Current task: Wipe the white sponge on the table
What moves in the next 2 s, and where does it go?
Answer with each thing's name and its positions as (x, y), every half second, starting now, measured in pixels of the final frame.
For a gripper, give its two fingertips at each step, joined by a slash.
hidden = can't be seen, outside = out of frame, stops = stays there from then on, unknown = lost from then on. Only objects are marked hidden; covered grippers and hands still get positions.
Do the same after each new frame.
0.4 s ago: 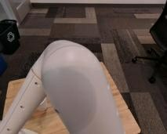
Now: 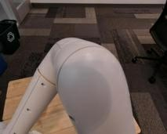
white sponge: hidden hidden (39, 131) (35, 126) (31, 123)
robot's right gripper: outside outside (36, 132)/(37, 130) (30, 126)/(31, 124) (27, 125)/(28, 122)

